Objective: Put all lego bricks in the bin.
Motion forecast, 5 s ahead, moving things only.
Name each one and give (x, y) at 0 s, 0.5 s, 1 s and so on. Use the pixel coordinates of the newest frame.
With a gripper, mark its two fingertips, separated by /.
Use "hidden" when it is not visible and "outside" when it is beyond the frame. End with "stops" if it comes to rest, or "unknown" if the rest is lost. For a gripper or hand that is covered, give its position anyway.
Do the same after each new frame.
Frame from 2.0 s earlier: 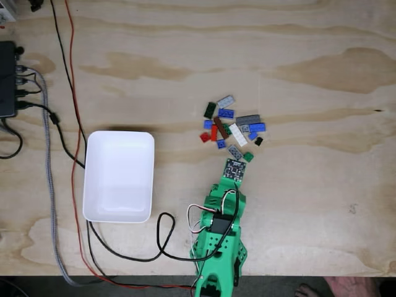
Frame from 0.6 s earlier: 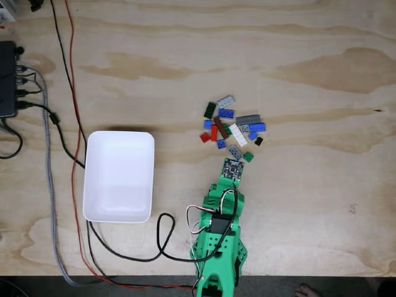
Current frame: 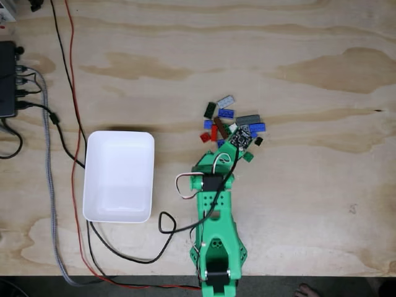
red square brick: (205, 137) hidden hidden hidden hidden hidden (108, 163) stops
long red brick: (214, 133) hidden hidden (215, 131) hidden hidden hidden hidden hidden hidden (123, 192)
long brown brick: (221, 127) (221, 127) (221, 127) (221, 127) hidden hidden hidden hidden hidden (229, 126) (229, 126)
light gray brick: (226, 101) (226, 101) (226, 101) (226, 101) hidden hidden hidden (226, 101) hidden (228, 93) (228, 93)
long dark gray brick: (248, 120) (248, 120) (248, 120) (248, 120) (248, 120) (248, 120) (248, 120) (251, 119) (262, 114) stops
gripper: (217, 161)/(217, 161) (208, 141)/(202, 132) (209, 137)/(204, 130) (206, 133)/(204, 130) (133, 163)/(122, 158) (210, 125)/(196, 107) (218, 129)/(203, 121) (219, 135)/(207, 130) (214, 131)/(212, 130) (126, 174)/(123, 174) (159, 133)/(134, 118)

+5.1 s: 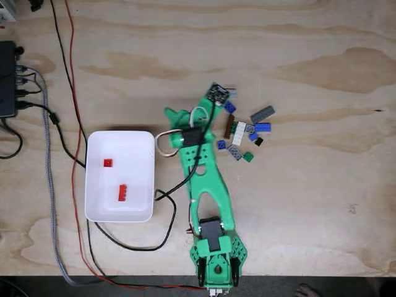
blue square brick: (222, 145) hidden hidden hidden hidden hidden (114, 178) (114, 178) (114, 178) (114, 178) hidden
gripper: (194, 127)/(174, 111) (223, 138)/(215, 123) (224, 153)/(219, 139) (226, 152)/(224, 148) (200, 142)/(198, 139) (124, 179)/(115, 176) (202, 124)/(187, 108) (214, 126)/(199, 119) (217, 122)/(207, 119) (213, 127)/(210, 126) (134, 161)/(130, 160)

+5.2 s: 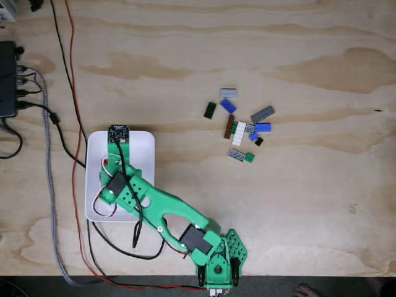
dark green brick: (210, 110) hidden hidden hidden hidden hidden (121, 178) (121, 178) (121, 178) (121, 178) hidden
gripper: (125, 172)/(109, 170) (203, 106)/(189, 95) (219, 117)/(209, 110) (217, 118)/(214, 116) (134, 144)/(130, 144) (141, 142)/(120, 134) (224, 113)/(205, 106) (238, 110)/(218, 109) (242, 106)/(230, 106) (236, 106)/(232, 106) (157, 128)/(153, 127)

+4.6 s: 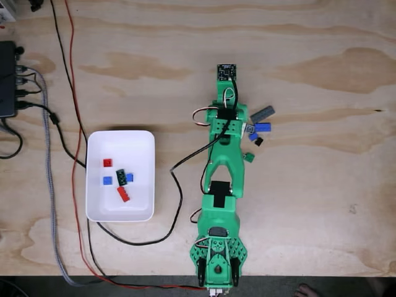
gripper: (232, 107)/(229, 107) (138, 148)/(134, 147) (153, 146)/(132, 137) (227, 139)/(215, 134) (235, 136)/(226, 131) (231, 134)/(230, 134) (212, 126)/(199, 119) (221, 112)/(204, 115) (233, 117)/(223, 120) (226, 121)/(224, 122) (147, 127)/(145, 126)

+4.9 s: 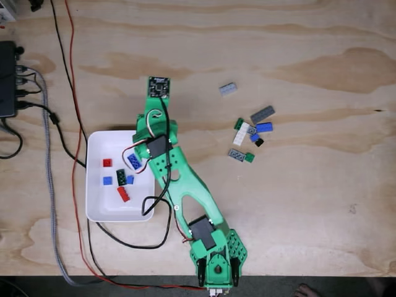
gray rectangular brick: (237, 155) (237, 155) (237, 155) hidden hidden hidden hidden hidden (140, 200) stops
gripper: (157, 116)/(154, 115) (124, 171)/(109, 170) (209, 143)/(194, 135) (234, 164)/(221, 154) (248, 162)/(235, 154) (245, 156)/(236, 151) (170, 154)/(161, 149) (143, 179)/(123, 171) (246, 157)/(236, 144) (265, 163)/(259, 156) (251, 151)/(249, 148)

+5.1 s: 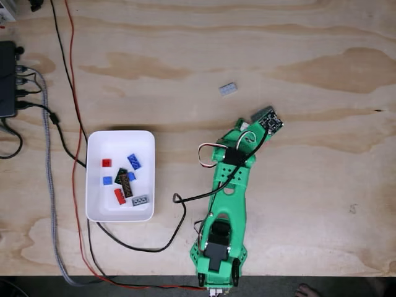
narrow green brick: (239, 124) (239, 124) (239, 124) hidden hidden hidden hidden hidden hidden hidden (120, 197)
long white brick: (241, 134) (241, 134) (241, 134) hidden hidden hidden hidden (253, 138) stops
gray square brick: hidden (252, 131) (252, 131) hidden hidden hidden hidden (261, 135) stops
small blue brick: hidden (254, 138) (254, 138) hidden hidden hidden hidden (263, 145) stops
small black brick: hidden (259, 142) (259, 142) (259, 142) (259, 142) (264, 147) (270, 153) (275, 158) stops
gripper: (242, 142)/(240, 139) (126, 185)/(121, 184) (200, 121)/(188, 105) (242, 130)/(237, 126) (249, 124)/(243, 120) (244, 124)/(244, 124) (235, 123)/(226, 115) (245, 127)/(239, 122) (224, 117)/(222, 116) (125, 160)/(123, 159) (173, 132)/(156, 115)

